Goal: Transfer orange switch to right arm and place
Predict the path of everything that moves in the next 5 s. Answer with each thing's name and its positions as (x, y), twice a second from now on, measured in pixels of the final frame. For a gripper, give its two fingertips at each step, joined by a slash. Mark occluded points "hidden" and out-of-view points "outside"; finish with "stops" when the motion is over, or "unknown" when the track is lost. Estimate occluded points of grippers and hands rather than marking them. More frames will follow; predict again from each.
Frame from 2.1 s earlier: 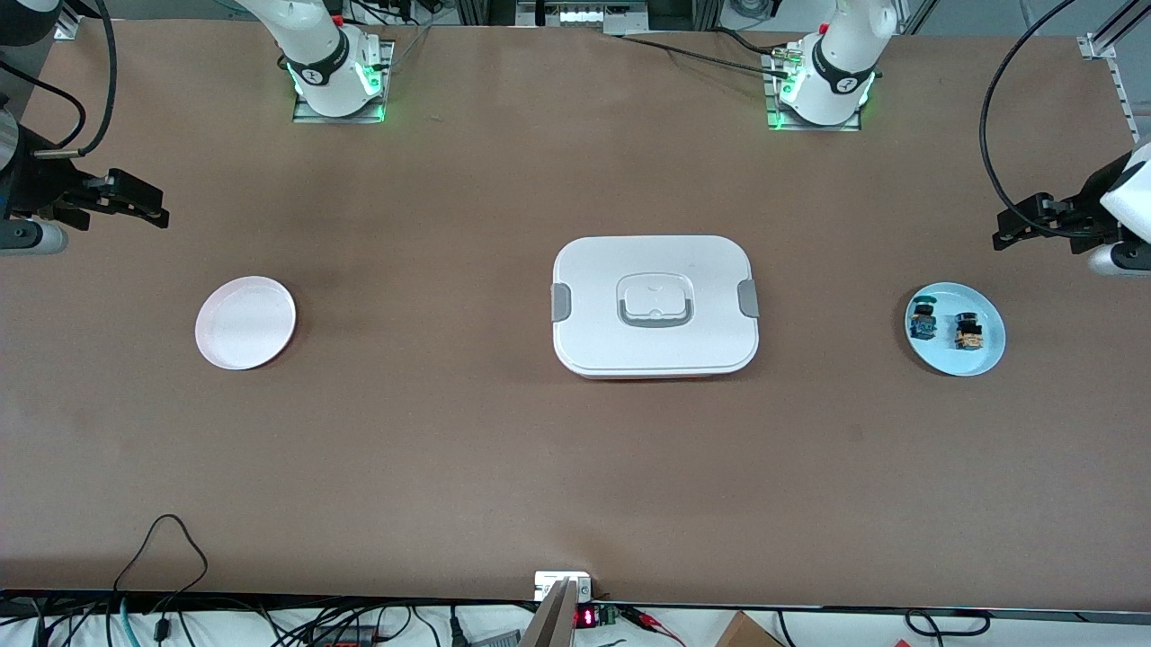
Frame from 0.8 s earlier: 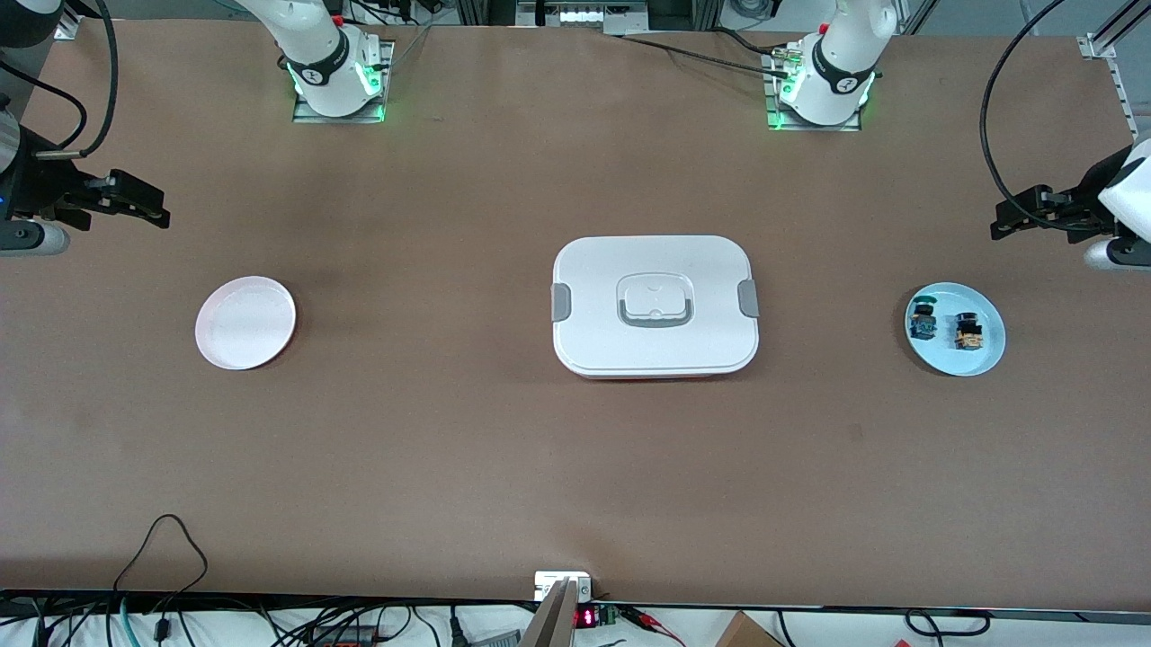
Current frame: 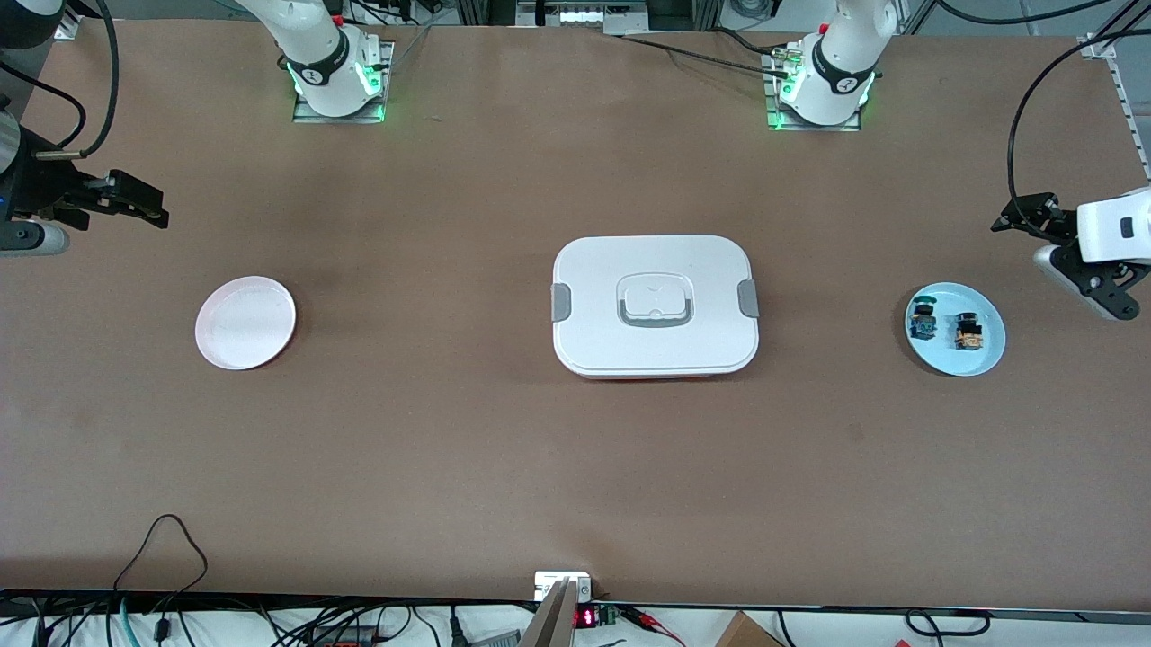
orange and black switch: (968, 331) (968, 331) (968, 331) (968, 331) (968, 331) (968, 331) (968, 331) (968, 331) (967, 327) (959, 320) (933, 307)
robot's left gripper: (996, 227)/(1042, 264) (986, 255)/(1013, 301) (982, 283)/(999, 329) (975, 299)/(986, 344) (970, 301)/(977, 345) (967, 303)/(975, 347) (967, 307)/(975, 351) (966, 312)/(973, 353) (966, 319)/(972, 352) (966, 308)/(970, 342) (936, 287)/(934, 326)

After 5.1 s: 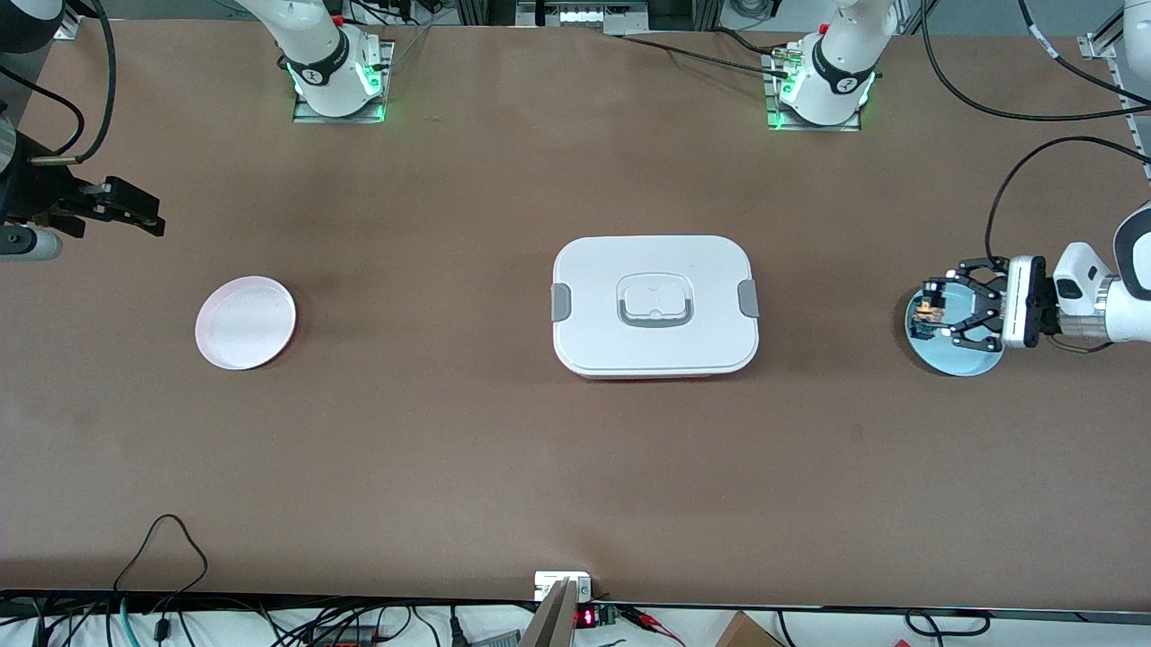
orange and black switch: (930, 306) (826, 279) (717, 271) (612, 274) (558, 265) (552, 253) (546, 241) (595, 181) (613, 153) (621, 148) (626, 150)
robot's left gripper: (927, 282)/(924, 322) (835, 259)/(823, 302) (721, 246)/(709, 296) (608, 249)/(603, 304) (519, 235)/(525, 292) (493, 231)/(504, 287) (523, 217)/(528, 278) (601, 154)/(595, 215) (609, 121)/(604, 178) (628, 127)/(623, 183) (629, 127)/(624, 183)
robot's right gripper: (81, 228)/(154, 227) (65, 222)/(139, 222) (73, 222)/(147, 221) (128, 226)/(185, 215) (225, 221)/(254, 197) (316, 204)/(318, 190) (389, 205)/(375, 205) (429, 218)/(415, 219) (439, 209)/(426, 206) (513, 175)/(515, 160) (575, 160)/(584, 144)

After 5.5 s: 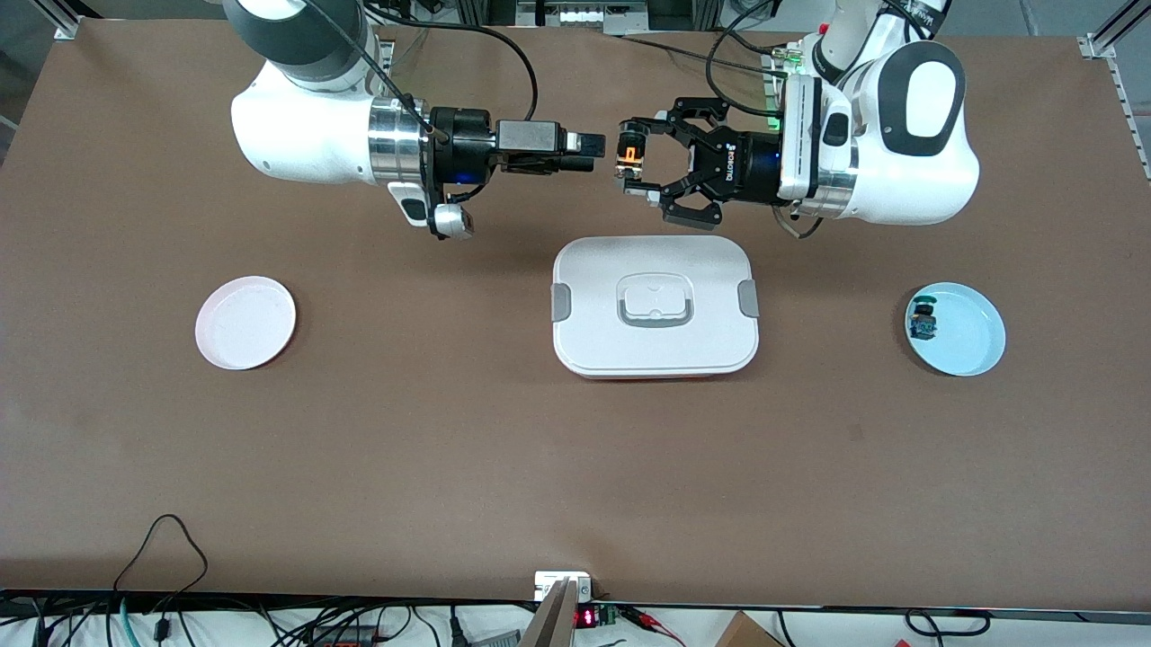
orange and black switch: (631, 151) (634, 154) (636, 158) (637, 158) (637, 158) (637, 158) (637, 158) (636, 158) (633, 157) (616, 164) (559, 181)
robot's left gripper: (629, 128)/(624, 184) (635, 132)/(631, 188) (635, 133)/(631, 188) (635, 133)/(631, 188) (635, 133)/(631, 188) (635, 133)/(631, 187) (635, 133)/(631, 187) (636, 133)/(632, 187) (736, 175)/(741, 248) (944, 252)/(944, 315) (1050, 267)/(1057, 329)
robot's right gripper: (591, 159)/(602, 144) (605, 168)/(614, 150) (614, 175)/(625, 150) (620, 174)/(633, 149) (621, 175)/(634, 143) (630, 173)/(641, 138) (639, 172)/(647, 149) (642, 171)/(647, 154) (642, 169)/(647, 151) (628, 177)/(632, 159) (573, 191)/(575, 175)

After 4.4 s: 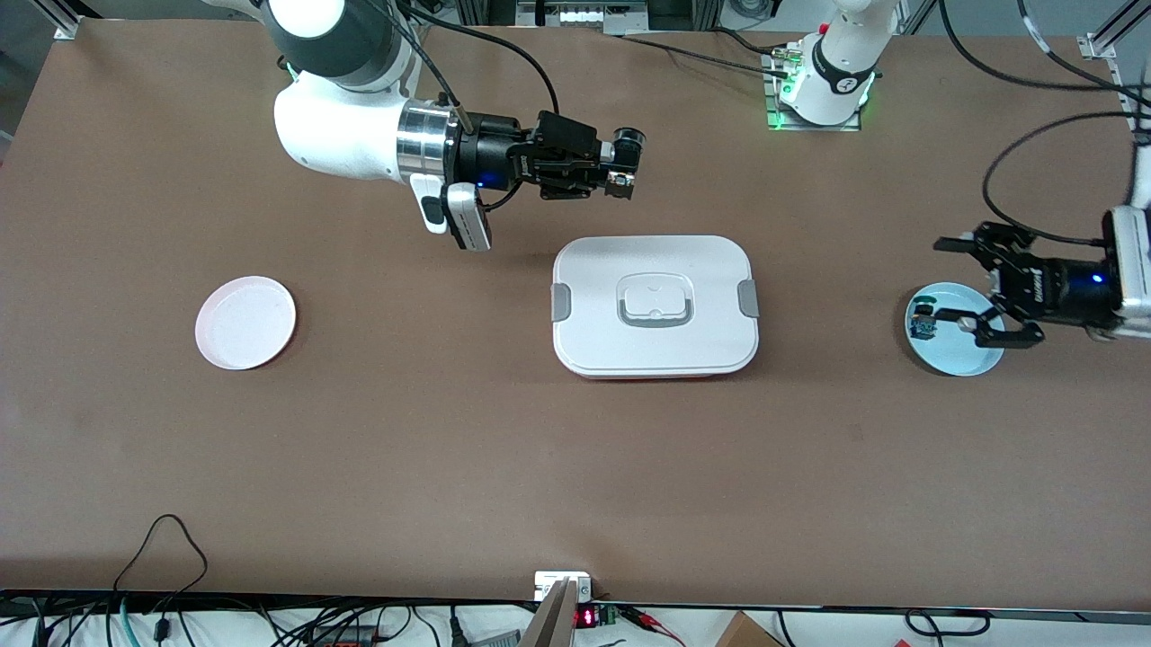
orange and black switch: (622, 162) (565, 179) (492, 191) (412, 202) (336, 218) (260, 241) (232, 277) (229, 297) (232, 308) (241, 312) (246, 315)
robot's left gripper: (934, 245)/(935, 310) (1046, 267)/(1054, 329) (1088, 273)/(1105, 337) outside (1115, 162)/outside (1006, 214)/(1083, 232) (996, 220)/(1071, 236) (1010, 223)/(1086, 237) (1032, 228)/(1109, 240) (1022, 237)/(1098, 251) (1019, 237)/(1096, 251)
robot's right gripper: (630, 177)/(635, 159) (581, 189)/(583, 172) (502, 203)/(502, 187) (421, 208)/(427, 193) (333, 223)/(346, 210) (244, 255)/(262, 240) (219, 295)/(231, 276) (222, 314)/(229, 294) (224, 321)/(230, 302) (240, 322)/(242, 302) (246, 324)/(248, 305)

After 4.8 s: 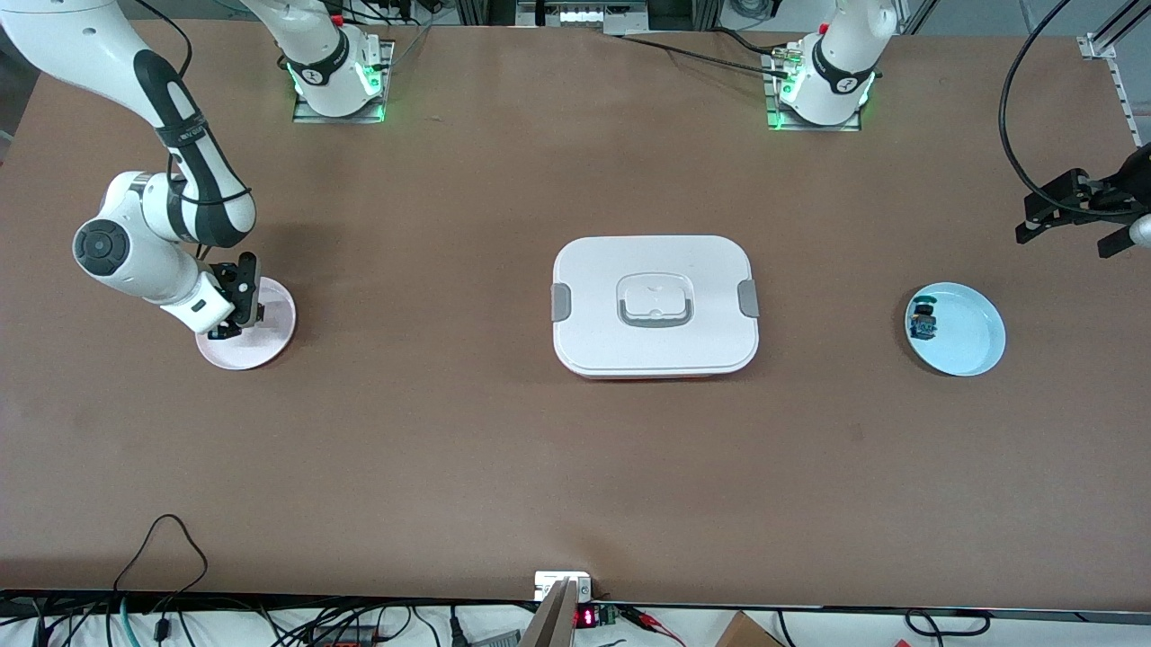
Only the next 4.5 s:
robot's right gripper: (243, 322)/(246, 303) (245, 329)/(248, 302) (230, 337)/(240, 290) (200, 340)/(226, 291) (206, 278)/(256, 250) (188, 221)/(251, 214) (111, 233)/(179, 236) (118, 230)/(186, 232) (110, 226)/(180, 227) (86, 210)/(160, 212)

